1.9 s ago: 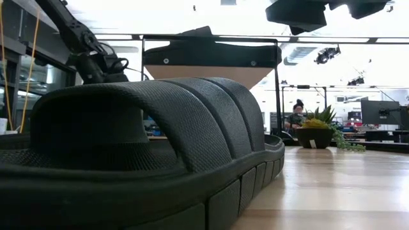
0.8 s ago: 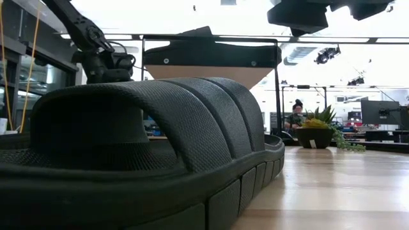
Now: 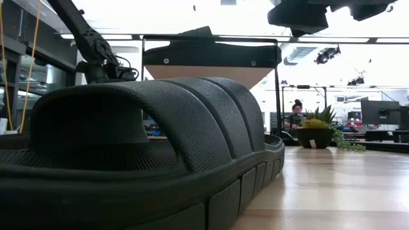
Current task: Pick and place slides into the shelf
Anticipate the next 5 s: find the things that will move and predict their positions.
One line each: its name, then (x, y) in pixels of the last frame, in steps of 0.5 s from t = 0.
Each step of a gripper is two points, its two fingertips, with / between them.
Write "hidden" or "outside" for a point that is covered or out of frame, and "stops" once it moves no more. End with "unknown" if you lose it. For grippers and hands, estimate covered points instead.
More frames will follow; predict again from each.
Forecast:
black slide sandal: hidden hidden (100, 93) (114, 39) (103, 21) (103, 12) (126, 6) (145, 2) (154, 4) (155, 6) (151, 8)
robot's left gripper: (115, 133)/(115, 133) (108, 123)/(108, 123) (105, 89)/(105, 89) (118, 33)/(118, 33) (99, 2)/(99, 2) (93, 1)/(93, 1) outside outside outside outside outside
robot's right gripper: outside/(270, 17) outside/(269, 19) outside/(259, 15) outside outside outside outside outside/(196, 1) outside outside/(185, 5) outside/(183, 1)

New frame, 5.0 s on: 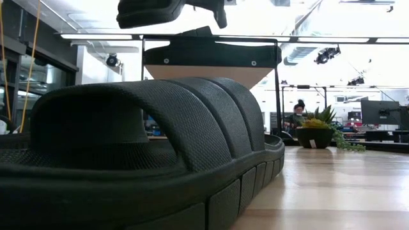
black slide sandal: (151, 8) (148, 2) (151, 1) (153, 0) (151, 0) (150, 0) (150, 0) (150, 1) (155, 12) (175, 10) (200, 5)
robot's left gripper: outside outside outside outside outside outside outside outside outside (159, 5)/(154, 2) outside
robot's right gripper: outside/(183, 1) outside outside/(183, 2) outside outside/(186, 6) outside outside/(179, 1) outside outside outside outside

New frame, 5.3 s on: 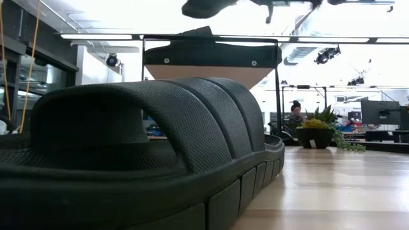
black slide sandal: (214, 2) (238, 4) (230, 21) (221, 32) (218, 24) (215, 17) (213, 10) (202, 9) (194, 10) (188, 11) (169, 5)
robot's left gripper: outside (156, 11)/(160, 10) (154, 39)/(157, 40) (143, 42)/(145, 42) (145, 42)/(146, 41) (154, 24)/(155, 15) (171, 26)/(173, 16) (180, 26)/(181, 14) (187, 25)/(188, 14) (182, 23)/(182, 19) (165, 15)/(165, 13)
robot's right gripper: outside (272, 2)/(272, 3) (264, 11)/(264, 12) (255, 30)/(255, 31) (254, 25)/(254, 27) (248, 5)/(248, 7) (247, 2)/(247, 3) outside outside/(239, 1) (234, 0)/(235, 4) (234, 24)/(240, 27)

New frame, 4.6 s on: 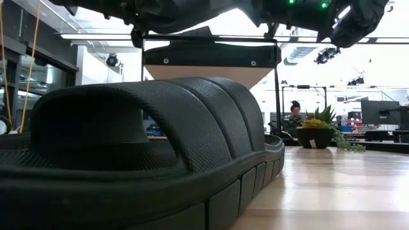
black slide sandal: (187, 11) (165, 4) (175, 11) (179, 8) (196, 10) (196, 15) (192, 29) hidden hidden hidden hidden
robot's left gripper: (178, 21)/(178, 19) (163, 14)/(163, 12) (154, 25)/(154, 22) (152, 21)/(152, 17) (162, 23)/(162, 19) (166, 33)/(166, 28) (167, 40)/(167, 36) (160, 54)/(161, 50) (168, 67)/(168, 63) (170, 65)/(171, 61) (169, 74)/(170, 70)
robot's right gripper: (232, 1)/(234, 6) (237, 29)/(244, 31) (248, 30)/(254, 20) (249, 18)/(251, 0) (250, 22)/(251, 2) (243, 22)/(245, 2) (244, 21)/(248, 3) (244, 21)/(248, 4) (243, 20)/(246, 4) (243, 25)/(246, 9) (243, 25)/(246, 9)

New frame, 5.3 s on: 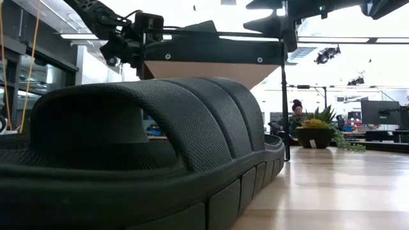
wooden shelf with black metal frame: (214, 95) (214, 95) (211, 95) (203, 94) (192, 95) (181, 96) (167, 96) (152, 96) stops
black slide sandal: (215, 46) (214, 46) (212, 45) (206, 45) (196, 46) (187, 47) (175, 48) (162, 49) stops
robot's left gripper: (170, 72)/(171, 69) (175, 67)/(176, 57) (165, 81)/(168, 56) (159, 82)/(162, 55) (151, 81)/(155, 57) (147, 85)/(153, 63) (143, 84)/(149, 62) (131, 80)/(138, 63) (127, 73)/(134, 61) (121, 74)/(128, 70) (134, 68)/(142, 64)
robot's right gripper: (243, 25)/(246, 8) (241, 27)/(244, 12) (241, 28)/(244, 13) (241, 28)/(244, 14) (241, 28)/(244, 14) (241, 28)/(244, 14) (239, 30)/(242, 17) (238, 31)/(240, 20) (237, 25)/(238, 17) (235, 27)/(238, 22) (217, 63)/(222, 58)

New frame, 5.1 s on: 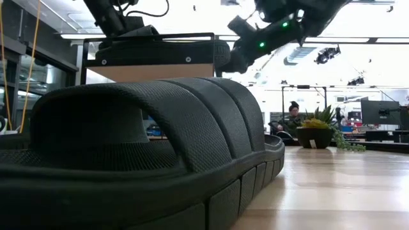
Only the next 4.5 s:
robot's left gripper: (132, 68)/(141, 66) (132, 86)/(141, 84) (129, 88)/(136, 83) (126, 88)/(133, 79) (126, 85)/(132, 78) (138, 63)/(144, 56) (140, 14)/outside outside outside outside
robot's right gripper: (213, 69)/(217, 64) (208, 75)/(212, 70) (208, 78)/(212, 74) (211, 70)/(212, 68) (218, 59)/(218, 59) (218, 57)/(219, 58) (217, 20)/(213, 30) outside/(216, 15) outside/(219, 9) outside/(226, 12)

